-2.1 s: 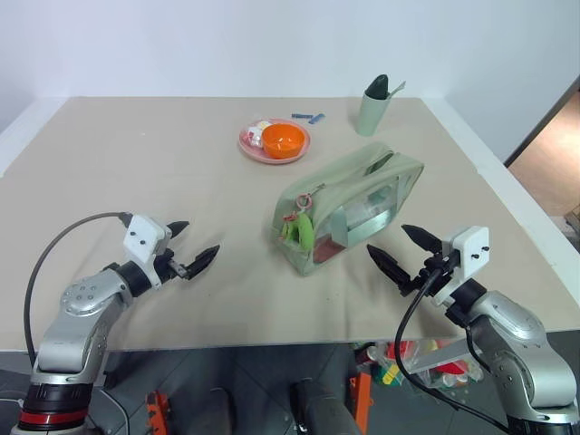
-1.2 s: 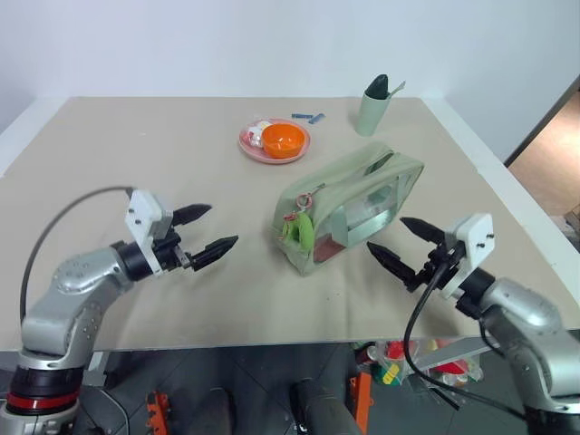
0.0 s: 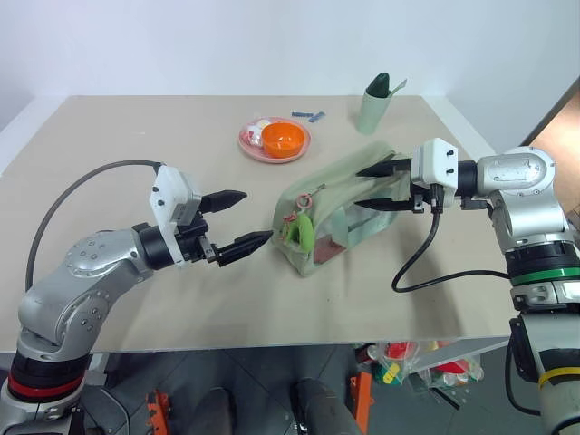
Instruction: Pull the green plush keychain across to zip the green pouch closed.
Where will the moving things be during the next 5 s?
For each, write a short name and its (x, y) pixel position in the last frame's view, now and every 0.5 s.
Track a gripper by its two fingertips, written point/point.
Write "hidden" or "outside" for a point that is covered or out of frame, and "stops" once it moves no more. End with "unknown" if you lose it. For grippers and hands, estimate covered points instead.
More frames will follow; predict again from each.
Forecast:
green pouch with clear window: (345, 208) (337, 203) (326, 199) (307, 199) (306, 200) (306, 200) (301, 199) stops
green plush keychain: (299, 229) (280, 211) (256, 194) (229, 191) (228, 192) (229, 194) (221, 194) (219, 192) (217, 189) (216, 188) (226, 181)
left gripper: (247, 194)/(274, 232) (240, 190)/(266, 227) (229, 186)/(257, 222) (216, 182)/(246, 217) (210, 179)/(242, 213) (218, 175)/(248, 209) (221, 174)/(250, 209) (219, 175)/(248, 210) (214, 180)/(239, 206) (208, 187)/(224, 200) (219, 187)/(229, 192)
right gripper: (355, 174)/(354, 203) (348, 174)/(343, 189) (333, 170)/(326, 181) (303, 171)/(298, 182) (330, 166)/(320, 187) (380, 150)/(360, 190) (382, 176)/(362, 206) (368, 181)/(355, 197) (365, 185)/(357, 193) stops

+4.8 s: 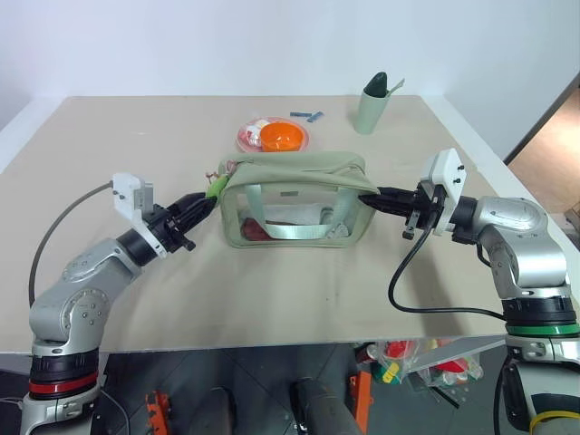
green pouch with clear window: (297, 199) (300, 200) (302, 201) (304, 201) (304, 201) (302, 200) (303, 200) (302, 202) (314, 204) stops
green plush keychain: (216, 188) (241, 172) (267, 157) (283, 151) (275, 151) (272, 150) (272, 149) (271, 150) (288, 160) (288, 166) (287, 174)
left gripper: (208, 193)/(217, 198) (237, 178)/(245, 183) (266, 164)/(273, 168) (290, 154)/(300, 169) (238, 178)/(259, 215) (227, 179)/(254, 201) (236, 192)/(244, 197) (237, 195)/(244, 199) (246, 199)/(254, 204) (246, 206)/(253, 210) (246, 208)/(253, 212)
right gripper: (365, 188)/(358, 197) (368, 190)/(361, 198) (371, 191)/(364, 199) (372, 192)/(365, 200) (372, 192)/(365, 200) (370, 189)/(362, 198) (372, 185)/(358, 203) (387, 85)/(362, 125) (279, 113)/(264, 153) (302, 91)/(283, 128) (303, 113)/(291, 154)

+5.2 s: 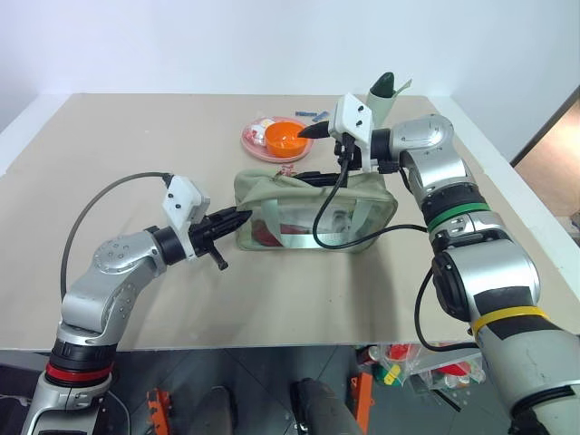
green pouch with clear window: (314, 210) (316, 214) (316, 216) (317, 216) (318, 217) (318, 215) (318, 214) (318, 213) (320, 207) (319, 193) (309, 177)
green plush keychain: (287, 178) (288, 183) hidden hidden hidden (290, 188) (289, 187) (285, 180) (288, 151) (327, 118) (405, 116)
left gripper: (246, 208)/(253, 212) (247, 206)/(254, 210) (248, 205)/(255, 208) (248, 205)/(256, 208) (249, 205)/(256, 208) (249, 204)/(256, 207) (249, 203)/(256, 207) (250, 202)/(257, 206) (252, 196)/(259, 199) (252, 185)/(260, 188) (245, 176)/(254, 178)
right gripper: (297, 134)/(291, 178) (286, 148)/(290, 187) (278, 156)/(285, 190) (280, 162)/(288, 194) (279, 173)/(289, 203) (288, 167)/(295, 199) (292, 170)/(297, 190) (295, 173)/(295, 180) (304, 144)/(302, 153) (343, 114)/(341, 122) (417, 117)/(413, 122)

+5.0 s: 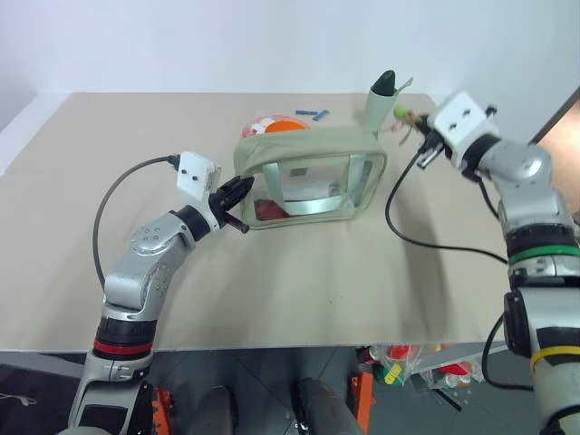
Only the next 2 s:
green pouch with clear window: (309, 177) (305, 180) (304, 181) (295, 178) (296, 194)
left gripper: (245, 176)/(254, 178) (242, 179)/(251, 181) (242, 179)/(251, 181) (223, 176)/(249, 188) (231, 169)/(262, 191)
right gripper: (417, 117)/(413, 122) (374, 188)/(370, 195) (355, 202)/(350, 208) (371, 164)/(360, 184) (399, 169)/(372, 203)

